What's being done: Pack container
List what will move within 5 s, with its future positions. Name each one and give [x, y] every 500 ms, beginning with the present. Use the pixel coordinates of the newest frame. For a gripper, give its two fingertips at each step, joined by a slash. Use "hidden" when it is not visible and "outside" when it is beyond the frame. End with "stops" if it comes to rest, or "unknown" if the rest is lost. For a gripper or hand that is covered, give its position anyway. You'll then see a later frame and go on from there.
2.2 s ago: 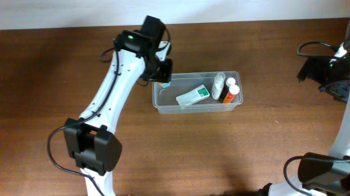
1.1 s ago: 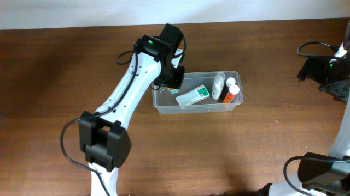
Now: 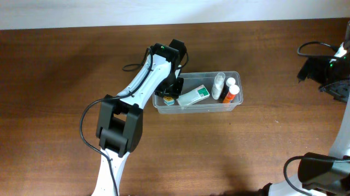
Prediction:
robot's left gripper: [166, 97]/[176, 98] [166, 97]/[176, 98] [165, 97]/[176, 98] [163, 85]/[179, 88] [156, 72]/[183, 77] [135, 90]/[166, 97] [109, 114]/[145, 123] [104, 131]/[137, 143] [121, 138]/[149, 145] stops

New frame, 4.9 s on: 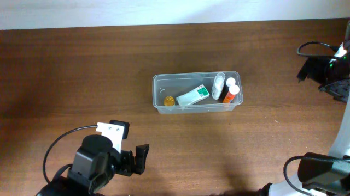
robot's left gripper: [119, 140]/[148, 146] [122, 135]/[148, 148] [110, 132]/[137, 142] [107, 122]/[136, 133] [104, 118]/[134, 128] [102, 117]/[132, 127] [103, 119]/[132, 128] [102, 122]/[131, 129] stops

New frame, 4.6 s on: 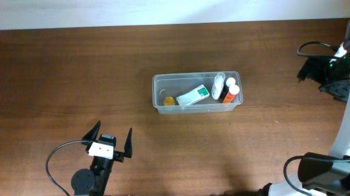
robot's right gripper: [300, 79]/[330, 96] [300, 79]/[331, 96] [319, 87]/outside [297, 140]/[332, 161] [268, 112]/[298, 116] [240, 117]/[265, 112] [235, 124]/[261, 116] stops

